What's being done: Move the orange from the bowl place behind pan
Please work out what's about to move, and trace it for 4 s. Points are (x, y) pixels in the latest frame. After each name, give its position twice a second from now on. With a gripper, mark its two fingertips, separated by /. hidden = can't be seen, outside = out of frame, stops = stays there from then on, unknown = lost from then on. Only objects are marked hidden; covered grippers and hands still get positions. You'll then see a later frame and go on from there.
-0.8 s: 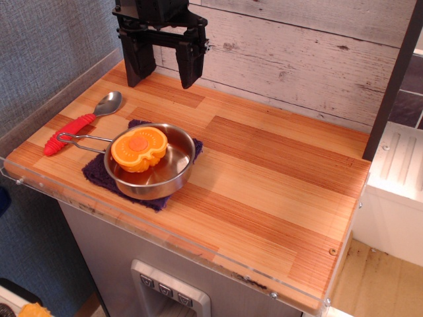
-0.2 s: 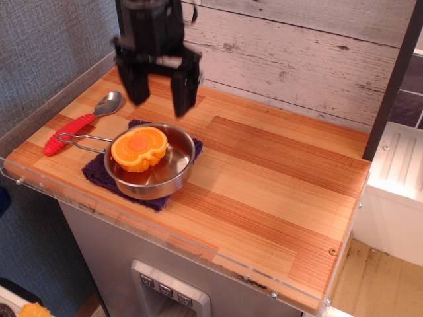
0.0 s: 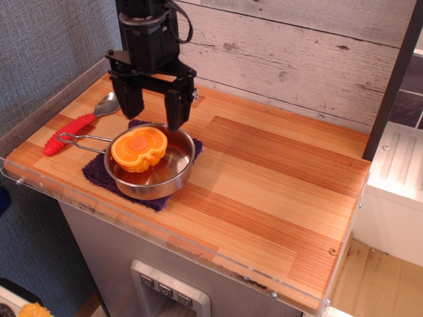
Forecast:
orange toy fruit half: (139, 149) (139, 149) (140, 150) (145, 144) (142, 112) (138, 79) (142, 71) (157, 96) (161, 99)
black robot gripper: (132, 118)/(174, 130) (127, 128)/(168, 143) (133, 141)/(174, 157) (136, 142)/(176, 156) (133, 110)/(169, 121) (130, 78)/(162, 86) (133, 68)/(163, 75) (142, 88)/(175, 95) (137, 58)/(176, 63)

